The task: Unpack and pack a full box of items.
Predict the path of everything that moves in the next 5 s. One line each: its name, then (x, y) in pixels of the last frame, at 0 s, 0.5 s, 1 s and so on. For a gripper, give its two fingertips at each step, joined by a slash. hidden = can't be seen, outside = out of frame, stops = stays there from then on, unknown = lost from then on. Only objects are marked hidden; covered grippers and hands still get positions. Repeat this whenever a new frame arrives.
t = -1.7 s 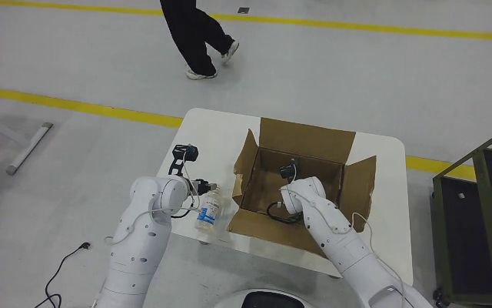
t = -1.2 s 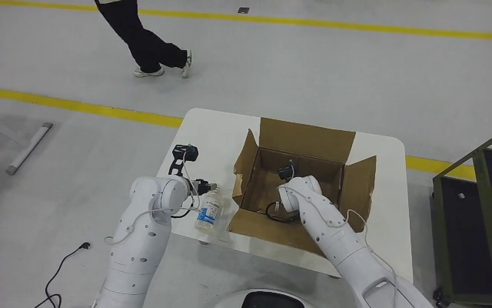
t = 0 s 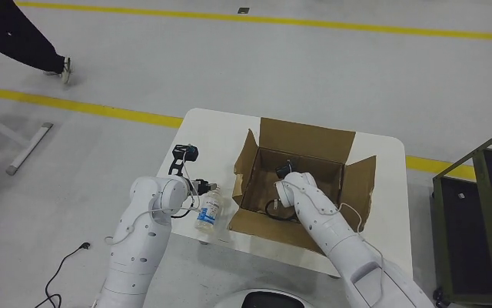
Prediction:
round metal flange: hidden hidden hidden (314, 175) (362, 156) (407, 156) (417, 191) (385, 226) (370, 241) stops
robot's right gripper: (300, 200)/(303, 198) (292, 190)/(296, 188) (300, 180)/(305, 179) (301, 181)/(305, 180) (333, 146)/(339, 146) (416, 149)/(422, 151) (415, 199)/(421, 200) (380, 235)/(385, 237) (366, 239)/(381, 242) (394, 216)/(414, 223) (391, 153)/(392, 153)

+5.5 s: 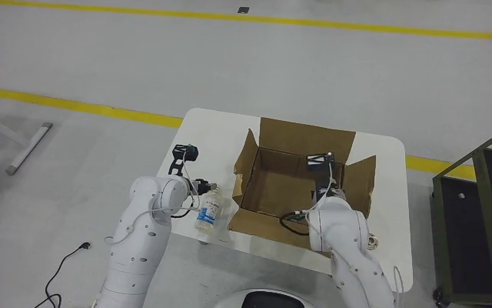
robot's right gripper: (325, 186)/(325, 186) (317, 186)/(317, 185) (311, 190)/(311, 190) (305, 203)/(306, 203) (304, 208)/(305, 208) (291, 208)/(305, 215) (291, 207)/(308, 215) (296, 212)/(312, 220) (297, 211)/(310, 218) (296, 213)/(310, 220) (300, 215)/(308, 219)

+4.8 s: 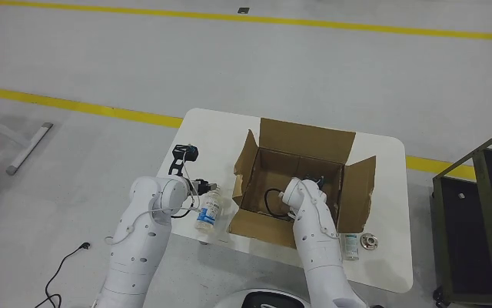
robot's right gripper: (297, 213)/(310, 220) (304, 214)/(304, 214) (302, 208)/(309, 210) (302, 212)/(317, 217) (302, 214)/(314, 218) (306, 214)/(306, 214) (304, 210)/(313, 213) (303, 213)/(318, 217) (301, 212)/(316, 217) (293, 210)/(310, 215) (298, 210)/(316, 216)

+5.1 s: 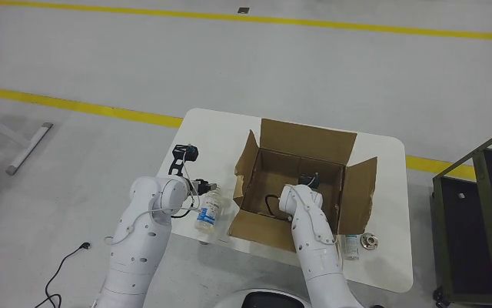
robot's right gripper: (298, 211)/(317, 217) (297, 210)/(316, 216) (290, 208)/(313, 215) (287, 206)/(305, 212) (288, 206)/(306, 212) (290, 206)/(315, 214) (288, 204)/(327, 216) (289, 205)/(321, 214) (292, 208)/(312, 213) (289, 210)/(307, 215) (289, 211)/(305, 215)

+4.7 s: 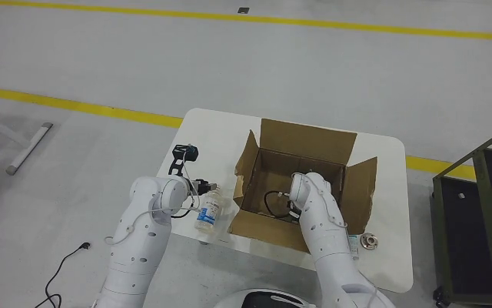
green-handled adjustable wrench: (303, 209) (303, 209) (302, 209) (301, 207) (301, 200) (304, 191) (303, 187) (312, 177) (342, 169) (372, 160) (392, 174)
robot's right gripper: (290, 211)/(306, 215) (290, 211)/(304, 214) (296, 211)/(299, 212) (295, 210)/(298, 210) (296, 201)/(299, 202) (300, 192)/(304, 193) (300, 190)/(303, 191) (299, 171)/(302, 172) (310, 160)/(313, 161) (323, 154)/(325, 155) (410, 170)/(413, 172)

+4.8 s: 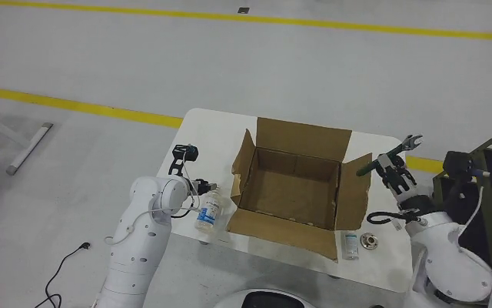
green-handled adjustable wrench: (390, 156) (395, 202) (397, 241) (385, 249) (380, 247) stops
robot's left gripper: (178, 181)/(218, 187) (178, 181)/(218, 187) (178, 181)/(218, 187) (178, 181)/(218, 187) (178, 181)/(218, 187) (178, 181)/(218, 187) (178, 181)/(218, 187) (178, 181)/(218, 187) (179, 181)/(218, 188) (183, 200)/(215, 219) (188, 202)/(219, 220)
robot's right gripper: (379, 156)/(380, 157) (419, 198)/(423, 200) (395, 239)/(399, 241) (388, 252)/(391, 253) (375, 247)/(397, 252) (425, 201)/(425, 201) (449, 192)/(449, 192) (430, 180)/(430, 180) (415, 181)/(416, 181) (414, 187)/(415, 187) (412, 194)/(412, 194)

